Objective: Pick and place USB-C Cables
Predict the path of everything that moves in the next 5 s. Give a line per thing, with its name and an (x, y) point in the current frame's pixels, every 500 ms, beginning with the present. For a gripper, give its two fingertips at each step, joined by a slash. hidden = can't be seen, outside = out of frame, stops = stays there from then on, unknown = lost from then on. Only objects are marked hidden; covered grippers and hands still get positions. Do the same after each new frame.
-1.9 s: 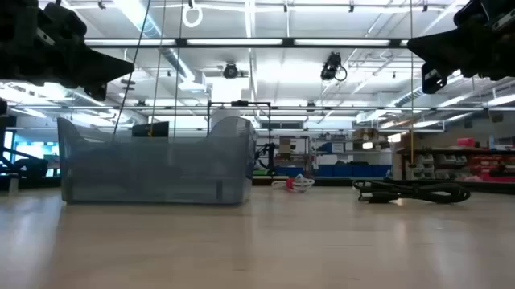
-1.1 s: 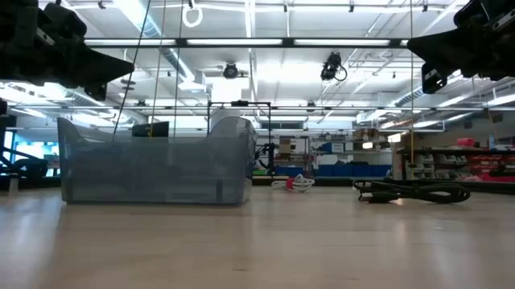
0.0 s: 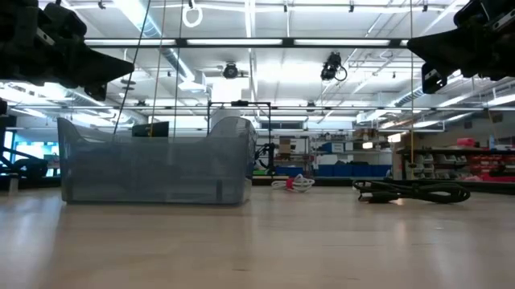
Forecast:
robot's left gripper: (133, 69)/(133, 69) (133, 69)/(133, 69) (133, 69)/(133, 69) (133, 69)/(133, 69) (133, 69)/(133, 69) (133, 69)/(133, 69) (133, 69)/(133, 69) (133, 69)/(133, 69) (133, 69)/(133, 69) (134, 60)/(134, 60) (134, 44)/(133, 43)

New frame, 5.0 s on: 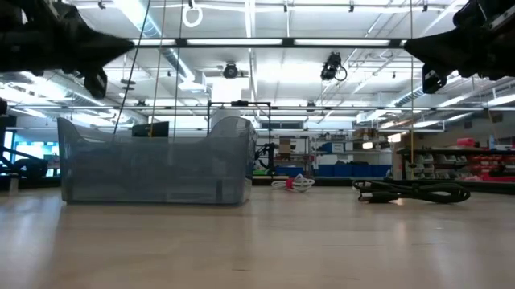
robot's left gripper: (134, 44)/(133, 43) (126, 3)/outside outside (172, 20)/(173, 12) (176, 22)/(177, 16) stops
robot's right gripper: (403, 45)/(403, 46) (405, 16)/(405, 17) outside outside (325, 29)/(325, 30) (358, 77)/(354, 85) (409, 139)/(393, 144) (419, 177)/(404, 174) (410, 177)/(398, 176) (408, 181)/(397, 179) (412, 196)/(402, 191)

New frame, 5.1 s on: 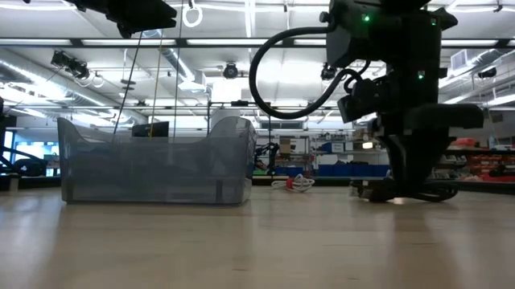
black coiled cable: (405, 191) (398, 186) (357, 135) (277, 63) (217, 49) (198, 78) (196, 88) (190, 135) (185, 180) (184, 188) (184, 188)
robot's right gripper: (410, 196)/(400, 190) (404, 192)/(403, 192) (370, 142)/(370, 142) (266, 44)/(266, 45) (218, 45)/(218, 46) (200, 94)/(200, 94) (199, 94)/(199, 94) (200, 95)/(202, 97) (227, 109)/(229, 108) (260, 130)/(262, 127) (277, 144)/(282, 143)

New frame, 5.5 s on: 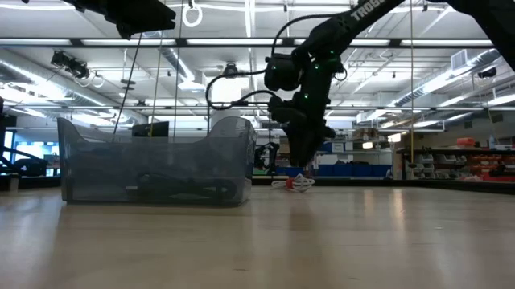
white cable with red strap: (293, 184) (292, 184) (291, 184) (276, 164) (239, 104) (208, 61) (197, 74) (196, 89) (194, 135) (186, 176) (185, 177)
robot's right gripper: (292, 166)/(300, 167) (290, 173)/(298, 174) (298, 188)/(302, 187) (287, 166)/(287, 166) (246, 101)/(246, 101) (226, 71)/(226, 71) (217, 89)/(217, 89) (213, 93)/(214, 93) (211, 90)/(212, 93) (218, 96)/(219, 100) (258, 96)/(255, 100)

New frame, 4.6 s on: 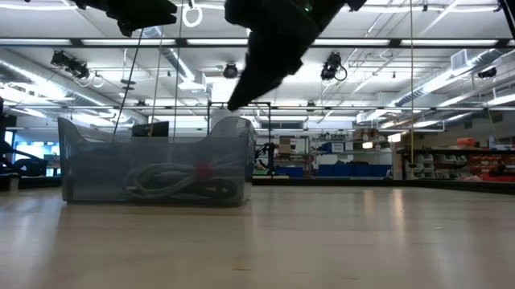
white cable with black strap: hidden hidden hidden hidden hidden hidden hidden hidden (324, 67) (233, 60) (202, 85)
robot's left gripper: (175, 20)/(176, 10) (175, 20)/(176, 11) (175, 20)/(176, 11) (175, 19)/(176, 9) (177, 10)/outside (177, 7)/outside (177, 9)/outside (177, 10)/outside (177, 12)/outside stops
robot's right gripper: (230, 106)/(230, 109) (262, 80)/(260, 86) (472, 106)/(460, 112) outside outside outside outside outside (315, 80)/(315, 80) (231, 56)/(231, 56) (205, 96)/(205, 95)

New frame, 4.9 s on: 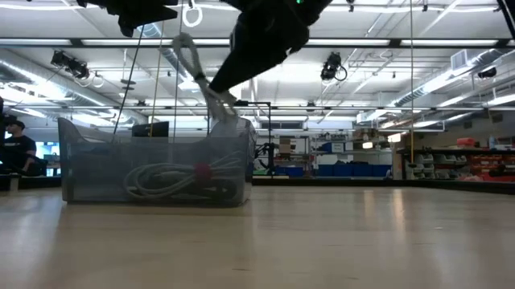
white cable with black strap: (204, 80) (194, 106) (183, 177) stops
robot's left gripper: (176, 14)/(177, 3) (176, 15)/(177, 3) (176, 17)/(177, 5) (167, 41)/(172, 34) (145, 84)/(153, 86) (142, 129)/(153, 129) (141, 141)/(152, 139) (129, 159)/(147, 160) (133, 174)/(152, 176) (138, 180)/(155, 182) (150, 177)/(152, 178)
robot's right gripper: (210, 91)/(210, 92) (200, 117)/(200, 116) (203, 120)/(204, 119) (172, 72)/(178, 76) outside (185, 1)/(191, 12) (191, 16)/(195, 25) (191, 19)/(195, 27) (191, 19)/(195, 28) (192, 21)/(197, 30) (195, 26)/(200, 34)

